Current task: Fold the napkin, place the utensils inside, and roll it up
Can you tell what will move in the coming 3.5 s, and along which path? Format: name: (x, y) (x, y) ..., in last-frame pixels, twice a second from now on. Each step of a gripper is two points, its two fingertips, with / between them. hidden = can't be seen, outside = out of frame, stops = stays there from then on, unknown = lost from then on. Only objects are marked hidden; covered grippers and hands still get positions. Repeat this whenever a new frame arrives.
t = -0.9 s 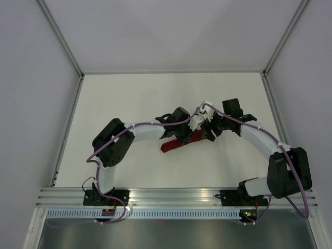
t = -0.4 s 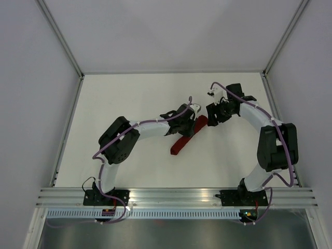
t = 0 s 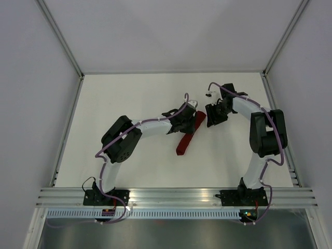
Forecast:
robot's left gripper: (190, 131)/(194, 132) (190, 129)/(197, 130) (189, 129)/(197, 130) (188, 129)/(197, 129) (186, 128)/(195, 128) (185, 126)/(196, 127) (183, 118)/(194, 119) (173, 107)/(184, 107)
robot's right gripper: (208, 126)/(213, 124) (204, 121)/(208, 120) (203, 117)/(207, 116) (200, 114)/(204, 113) (200, 114)/(203, 113) (200, 114)/(203, 113) (200, 113)/(205, 112) (217, 103)/(224, 102)

